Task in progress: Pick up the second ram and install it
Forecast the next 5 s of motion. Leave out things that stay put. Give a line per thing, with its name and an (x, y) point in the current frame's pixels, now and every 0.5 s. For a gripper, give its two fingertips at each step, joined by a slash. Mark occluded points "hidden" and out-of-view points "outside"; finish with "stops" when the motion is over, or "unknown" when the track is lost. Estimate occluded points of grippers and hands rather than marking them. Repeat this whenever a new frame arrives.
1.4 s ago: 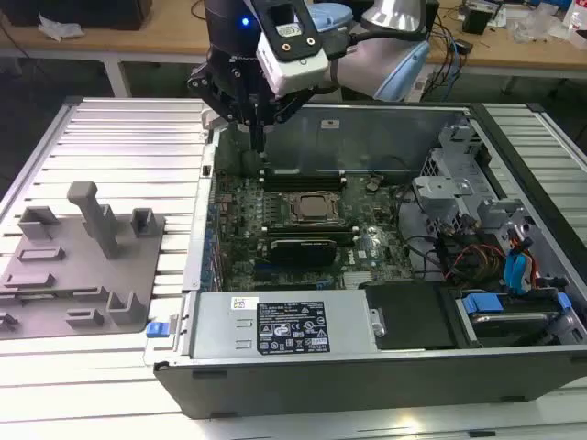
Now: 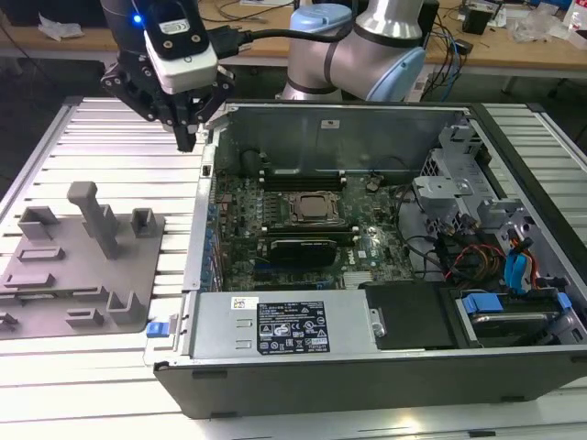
gripper: (185, 147)/(184, 147) (177, 147)/(176, 147) (168, 147)/(168, 147) (161, 147)/(161, 147) (152, 148)/(152, 147) (143, 148)/(142, 148) (127, 148)/(127, 148) (109, 148)/(108, 148) (99, 148)/(98, 148) (87, 148)/(86, 148) (77, 148)/(77, 148)

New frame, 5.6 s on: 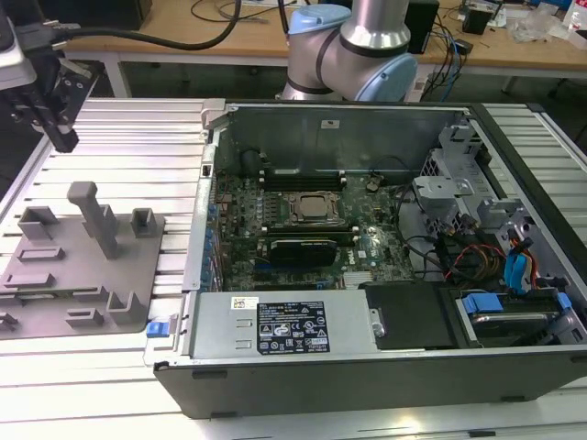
gripper: (61, 149)/(61, 149) (41, 151)/(41, 151) (26, 158)/(26, 158) (8, 177)/(8, 177) outside outside stops

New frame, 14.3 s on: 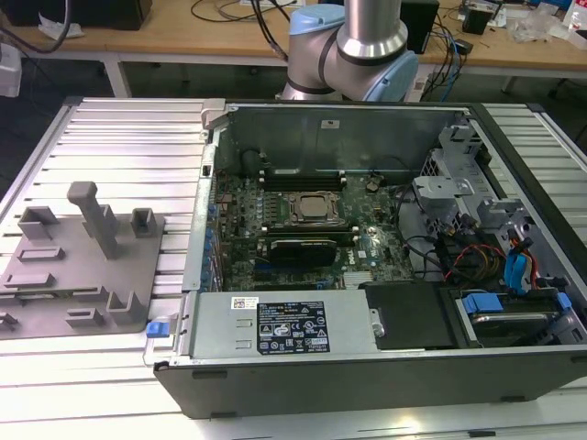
gripper: outside outside outside (1, 227)/outside (6, 233)/outside (13, 241)/(2, 261) (20, 251)/(10, 270) (28, 261)/(19, 280) (33, 267)/(24, 286) (38, 274)/(30, 292) (43, 281)/(36, 299)

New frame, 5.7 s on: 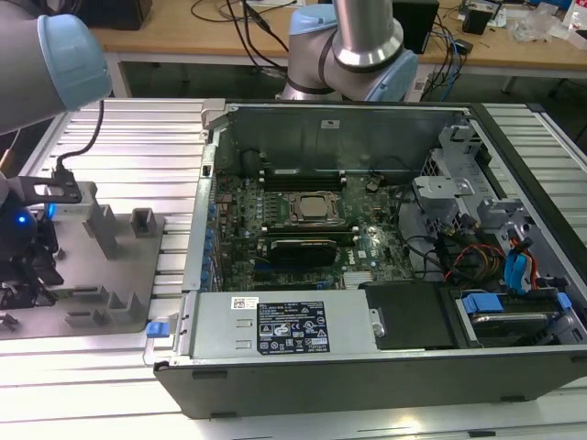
green RAM stick: (50, 294) (50, 294) (50, 294) (50, 294) (51, 291) (51, 291) (50, 289) (42, 279) (35, 270) (29, 264) (24, 256)
gripper: (50, 290)/(43, 308) (45, 290)/(39, 308) (49, 289)/(42, 307) (47, 289)/(41, 307) (46, 294)/(43, 302) (45, 297)/(44, 299) (45, 297)/(44, 299) (35, 285)/(34, 288) (26, 276)/(25, 279) (21, 269)/(20, 272) (14, 260)/(12, 263)

